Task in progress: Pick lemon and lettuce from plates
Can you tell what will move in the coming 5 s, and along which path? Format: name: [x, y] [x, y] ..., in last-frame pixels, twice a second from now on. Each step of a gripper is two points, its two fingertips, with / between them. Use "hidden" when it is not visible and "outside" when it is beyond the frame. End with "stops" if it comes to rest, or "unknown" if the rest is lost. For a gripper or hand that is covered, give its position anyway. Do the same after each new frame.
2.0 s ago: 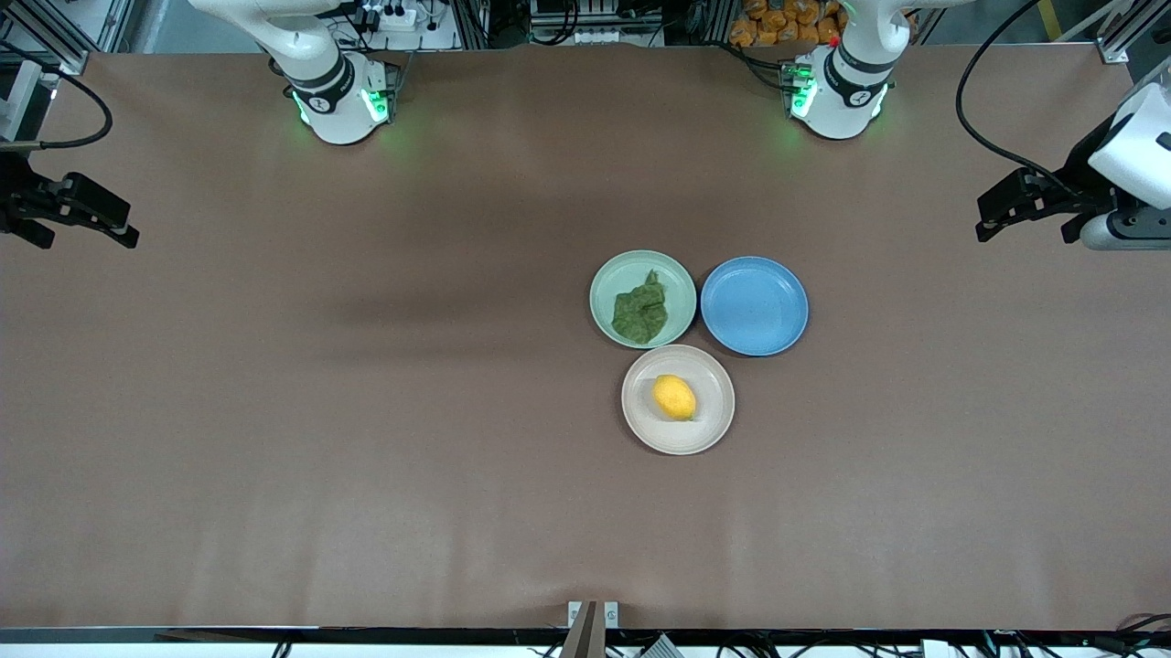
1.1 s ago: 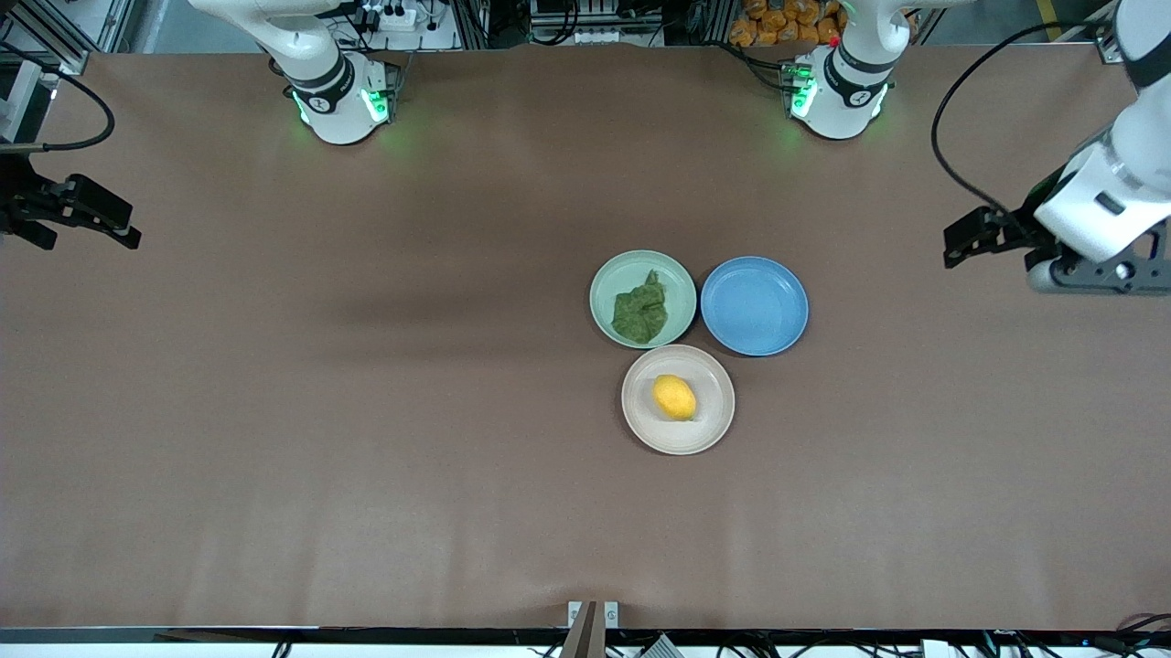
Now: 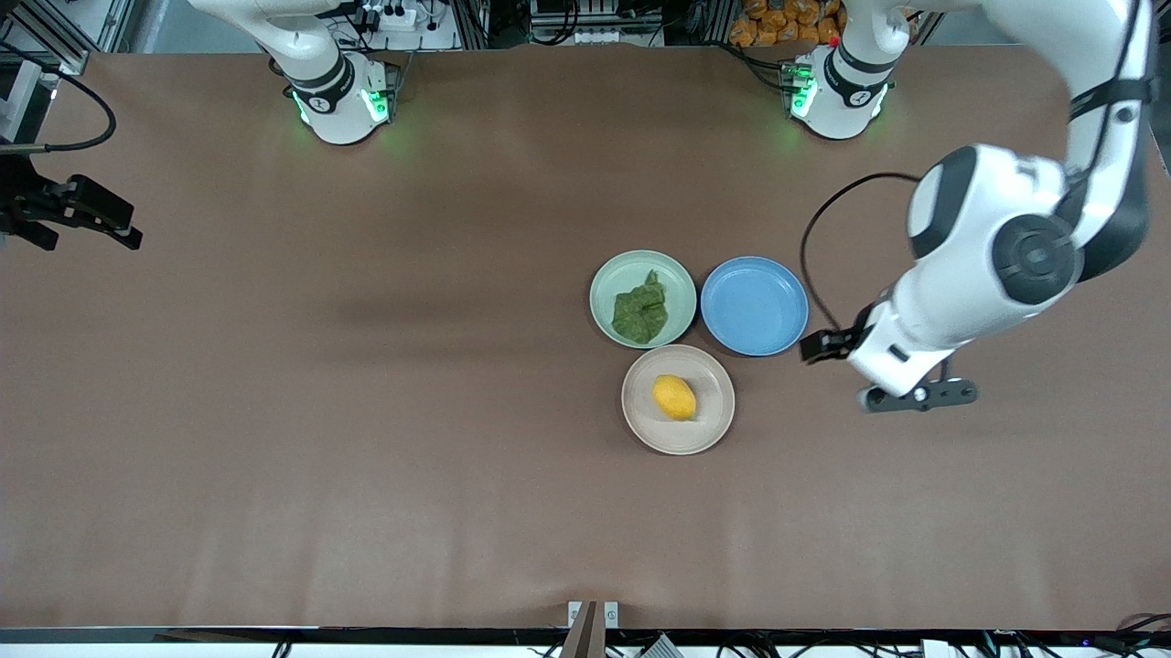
yellow lemon: [673, 397] [673, 397] [673, 397] [673, 397] [673, 397] [673, 397] [719, 389] [767, 380] [816, 371] [847, 360] [869, 359]
robot's left gripper: [810, 359]/[870, 353] [741, 402]/[792, 383] [701, 423]/[742, 393] [676, 417]/[715, 388] [658, 413]/[696, 386] [654, 413]/[684, 393] [664, 416]/[692, 396] [732, 422]/[759, 398] [806, 387]/[836, 366] [837, 370]/[869, 353] [857, 369]/[889, 356]
robot's right gripper: [59, 239]/[137, 239] [71, 240]/[148, 239] [140, 249]/[214, 240] [260, 239]/[331, 227] [429, 221]/[493, 217] [543, 232]/[599, 234] [606, 242]/[656, 247] [607, 266]/[651, 273] [616, 288]/[654, 296] [625, 306]/[640, 309] [620, 309]/[621, 309]

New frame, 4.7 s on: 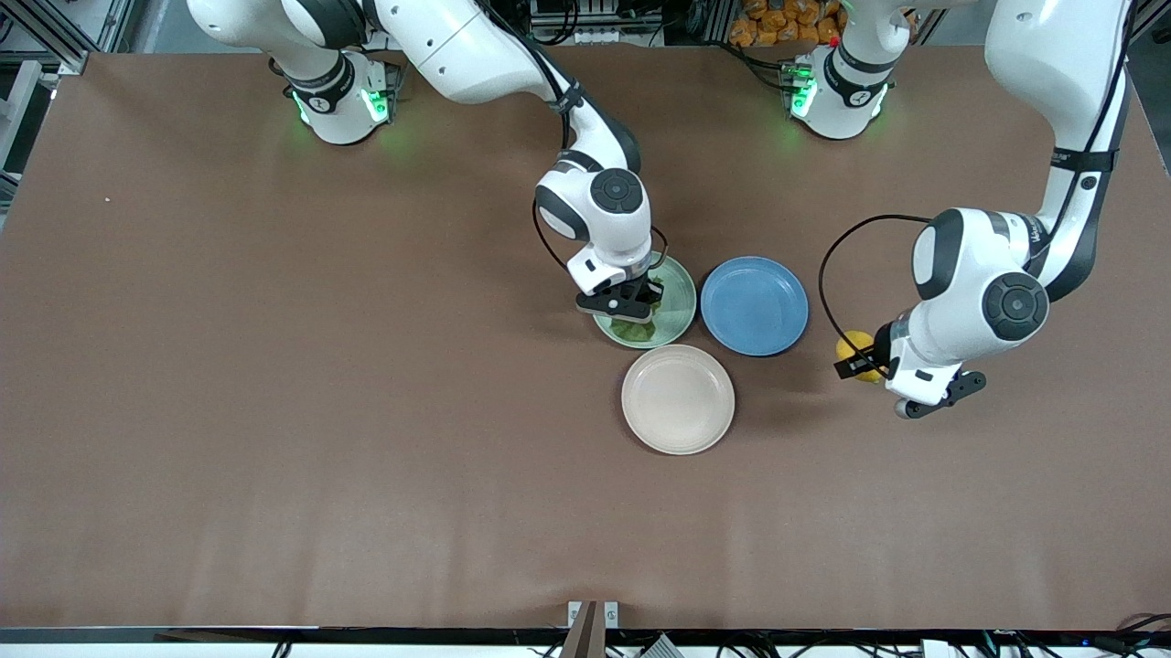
yellow lemon: [858, 356] [876, 360] [886, 368] stops
green lettuce leaf: [635, 311] [621, 317] [568, 303] [429, 277] [267, 276] [188, 289] [193, 295] [227, 321] [264, 356] [292, 377] [296, 385]
robot's left gripper: [842, 369]/[874, 354] [856, 371]/[888, 360] [876, 375]/[911, 369] [872, 378]/[921, 369] [875, 380]/[924, 372] [885, 371]/[939, 363] [903, 338]/[963, 330] [923, 306]/[988, 297] [943, 272]/[1014, 266] [950, 251]/[1023, 249] [954, 248]/[1028, 246]
robot's right gripper: [628, 308]/[630, 309] [616, 310]/[617, 310] [572, 284]/[573, 284] [409, 247]/[411, 247] [241, 250]/[243, 250] [173, 274]/[174, 274] [167, 271]/[168, 271] [210, 304]/[211, 304] [247, 343]/[248, 343] [276, 366]/[277, 366] [261, 373]/[283, 374]

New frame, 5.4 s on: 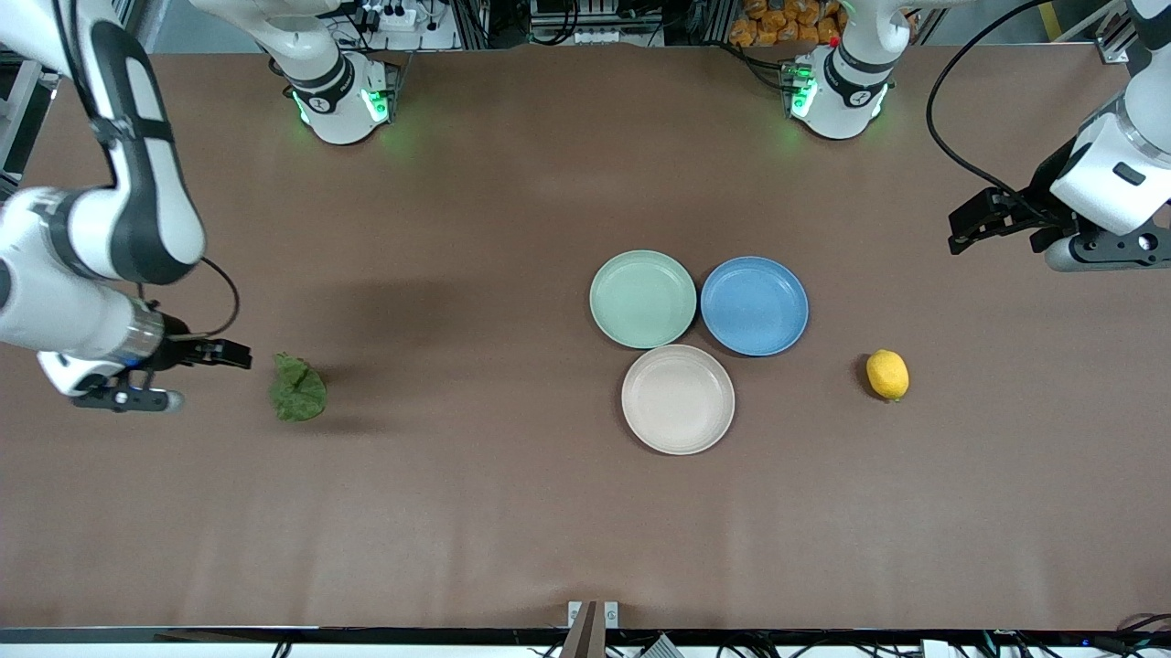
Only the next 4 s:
robot's left gripper: [955, 248]/[1029, 246] [955, 249]/[1029, 246] [955, 250]/[1029, 248] [959, 251]/[1033, 248] [962, 252]/[1036, 249] [967, 258]/[1042, 254] stops
robot's right gripper: [193, 357]/[245, 361] [144, 348]/[204, 352] [99, 336]/[166, 336] [96, 326]/[134, 325] [113, 323]/[114, 323] [94, 317]/[136, 316] [99, 312]/[139, 311] [104, 313]/[140, 312] [122, 314]/[135, 314]

